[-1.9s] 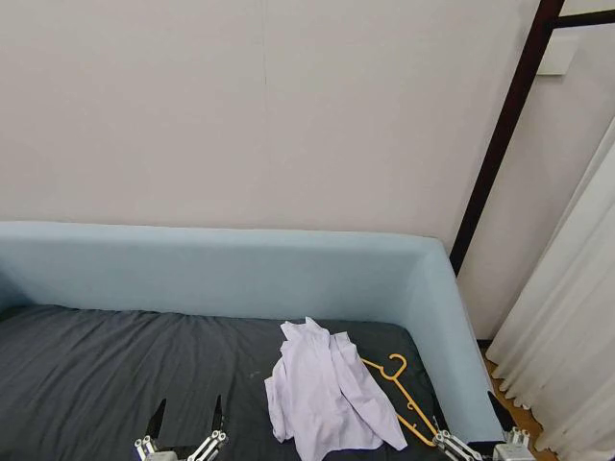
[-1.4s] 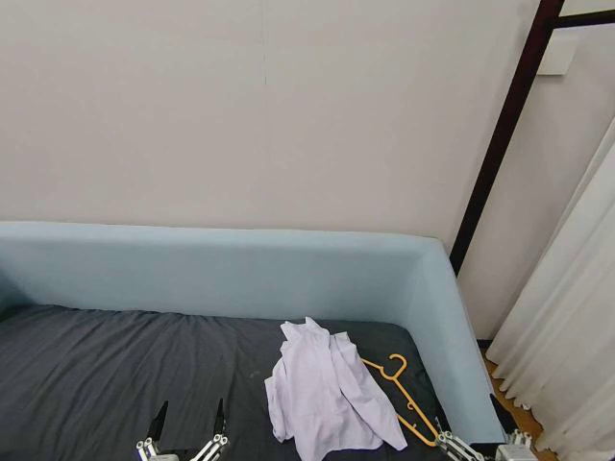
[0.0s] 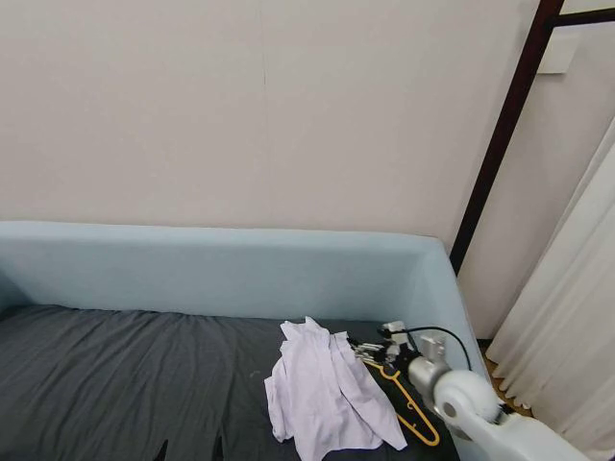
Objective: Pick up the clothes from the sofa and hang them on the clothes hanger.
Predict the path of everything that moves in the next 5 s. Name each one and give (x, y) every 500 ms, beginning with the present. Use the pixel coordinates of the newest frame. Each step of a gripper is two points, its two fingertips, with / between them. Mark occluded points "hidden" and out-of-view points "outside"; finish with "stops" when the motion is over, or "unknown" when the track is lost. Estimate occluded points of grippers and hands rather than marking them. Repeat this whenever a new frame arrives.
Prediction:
lavender shirt: (329, 392) (329, 392) (329, 392) (329, 392) (329, 392) (319, 373) (283, 319) (234, 245) (269, 313) (303, 382) (310, 396)
robot's left gripper: (168, 444)/(218, 439) outside/(209, 458) outside/(206, 459) outside/(204, 459) outside/(206, 458) (156, 459)/(206, 449) (152, 451)/(202, 437) (141, 454)/(191, 435) outside/(197, 445) outside/(203, 446) (157, 448)/(204, 436)
robot's right gripper: (379, 333)/(351, 339) (338, 337)/(313, 345) (331, 347)/(309, 355) (321, 348)/(311, 352) (320, 351)/(319, 351) (313, 299)/(313, 299) (271, 200)/(271, 201) (228, 97)/(228, 97) (355, 315)/(355, 315) (409, 379)/(408, 379) (423, 373)/(414, 377)

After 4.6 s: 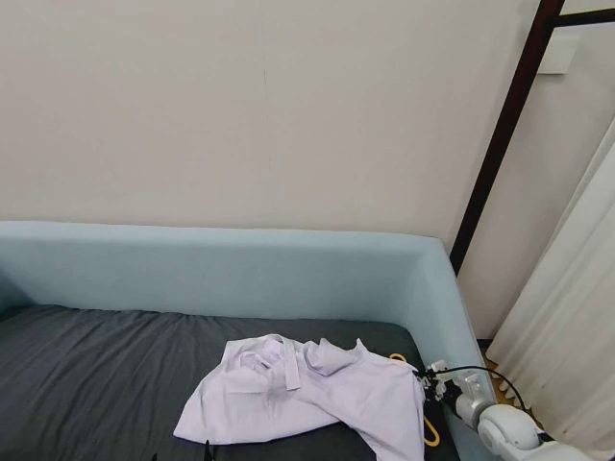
lavender shirt: (309, 396) (310, 396) (311, 397) (311, 398) (311, 398) (311, 398) (311, 398) (311, 397) (311, 397) (311, 390) (320, 385)
robot's left gripper: (156, 459)/(204, 445) (157, 446)/(203, 435) (148, 447)/(196, 437) outside outside outside outside outside/(178, 459) outside/(177, 457) (134, 418)/(180, 412) (153, 355)/(191, 359)
robot's right gripper: (415, 372)/(415, 372) (427, 369)/(415, 375) (385, 371)/(358, 387) (322, 366)/(299, 388) (308, 370)/(286, 393) (318, 367)/(296, 388) (322, 369)/(306, 385) (313, 372)/(308, 377) (319, 369)/(319, 369) (331, 322)/(331, 322) (356, 302)/(356, 302)

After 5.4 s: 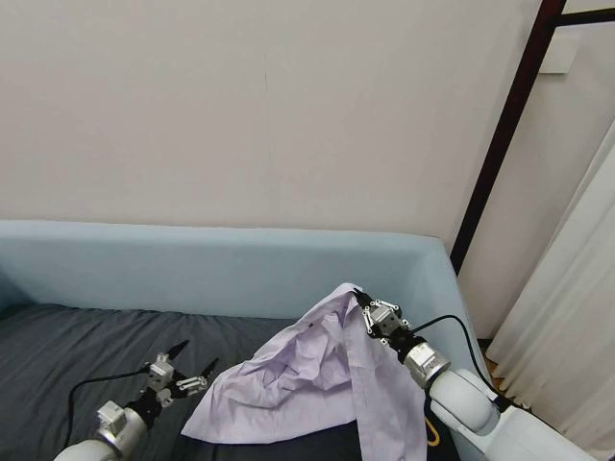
lavender shirt: (322, 382) (322, 382) (321, 381) (321, 381) (321, 381) (319, 369) (316, 354) (298, 324) (276, 290) (255, 255) (286, 327)
robot's left gripper: (185, 343)/(212, 358) (212, 343)/(231, 366) (243, 341)/(258, 363) (249, 342)/(261, 360) (263, 349)/(267, 354) (276, 350)/(276, 350) (261, 305)/(261, 305) (220, 237)/(221, 237) (170, 158)/(171, 158) (147, 172)/(147, 172) (183, 221)/(183, 221)
robot's right gripper: (355, 292)/(355, 292) (352, 293)/(352, 293) (359, 291)/(359, 291) (359, 292)/(359, 292) (358, 293)/(358, 293) (362, 290)/(362, 290) (378, 277)/(378, 277) (369, 224)/(369, 224) (360, 139)/(360, 139) (368, 149)/(368, 149) (369, 197)/(369, 197)

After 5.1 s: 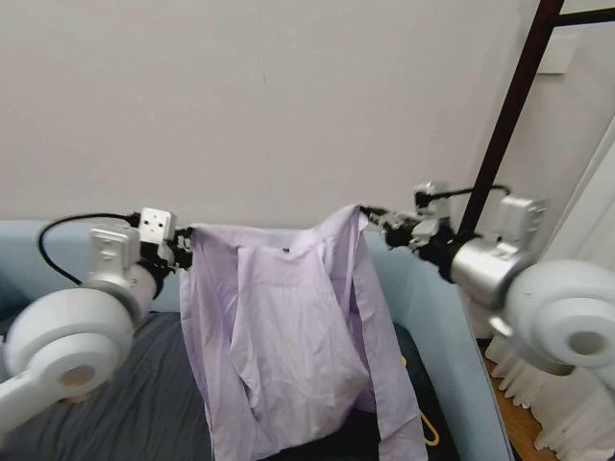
lavender shirt: (293, 341) (300, 389) (306, 393) (311, 394) stops
orange clothes hanger: (386, 390) (386, 390) (386, 390) (386, 390) (386, 390) (386, 390) (386, 390) (387, 390) (387, 384) (388, 351) (389, 318)
robot's left gripper: (190, 237)/(191, 237) (240, 293)/(240, 293) (254, 305)/(254, 305) (261, 309)/(261, 309) (264, 311)/(264, 311) (267, 314)/(267, 314) stops
robot's right gripper: (364, 217)/(363, 217) (347, 296)/(347, 296) (341, 307)/(341, 307) (370, 309)/(355, 310) (410, 344)/(383, 350) (419, 373)/(393, 380) (412, 382)/(392, 387) (405, 389)/(398, 390) (403, 388)/(401, 388) (404, 346)/(402, 346) (408, 318)/(407, 318)

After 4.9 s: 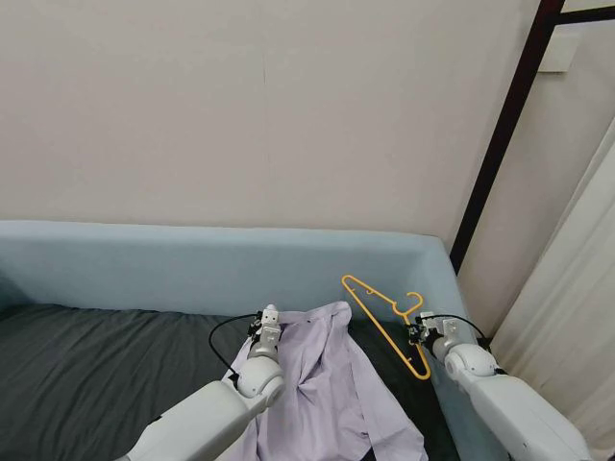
lavender shirt: (311, 393) (310, 394) (309, 391) (308, 389) (312, 390) (316, 390) (317, 388) (316, 384) (315, 379) (312, 375) (309, 371)
orange clothes hanger: (390, 322) (386, 303) (375, 325) (359, 341) (350, 340) (344, 336) (336, 330) (329, 322) (324, 314) (327, 303) (330, 293)
robot's left gripper: (267, 315)/(267, 315) (266, 311)/(266, 312) (260, 297)/(260, 297) (264, 294)/(265, 294) (271, 299)/(271, 299) (293, 303)/(293, 303) (293, 304)/(293, 304) (305, 303)/(306, 303) (321, 309)/(322, 309) (306, 321)/(315, 323) (271, 316)/(301, 333)
robot's right gripper: (409, 324)/(408, 324) (410, 302)/(409, 303) (421, 332)/(420, 333) (387, 343)/(386, 344) (384, 339)/(383, 340) (371, 332)/(370, 333) (374, 325)/(373, 326) (357, 315)/(356, 316) (349, 308)/(348, 309) (350, 296)/(349, 297) (357, 286)/(356, 287)

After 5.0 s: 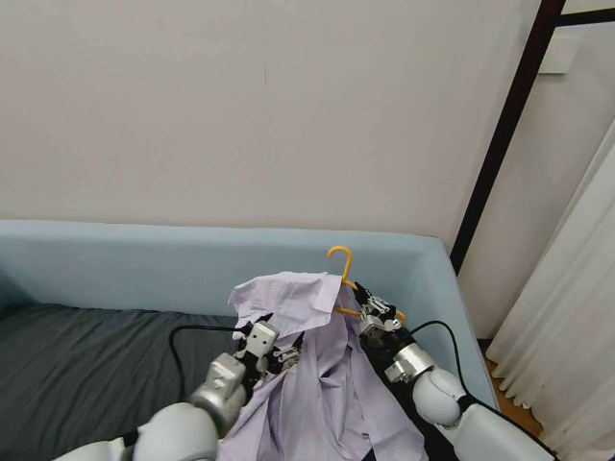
lavender shirt: (309, 371) (309, 373) (306, 372) (307, 374) (307, 375) (307, 377) (306, 379) (304, 379) (302, 381) (300, 388) (298, 396)
orange clothes hanger: (330, 293) (326, 292) (326, 289) (332, 290) (332, 292) (330, 296) (328, 301) (319, 299) (309, 303) (298, 316) (286, 329)
robot's left gripper: (271, 316)/(301, 333) (247, 250)/(273, 281) (276, 251)/(286, 284) (309, 270)/(311, 302) (312, 290)/(312, 314) (313, 298)/(314, 306) (313, 306)/(313, 306) (310, 310)/(310, 310) (296, 310)/(297, 311) (281, 332)/(281, 333) (271, 337)/(271, 338)
robot's right gripper: (357, 286)/(356, 287) (352, 285)/(351, 286) (351, 281)/(350, 282) (357, 281)/(356, 282) (357, 283)/(356, 284) (353, 287)/(352, 289) (351, 293)/(350, 295) (355, 294)/(349, 304) (393, 327)/(369, 352) (384, 355)/(360, 379) (370, 346)/(352, 370)

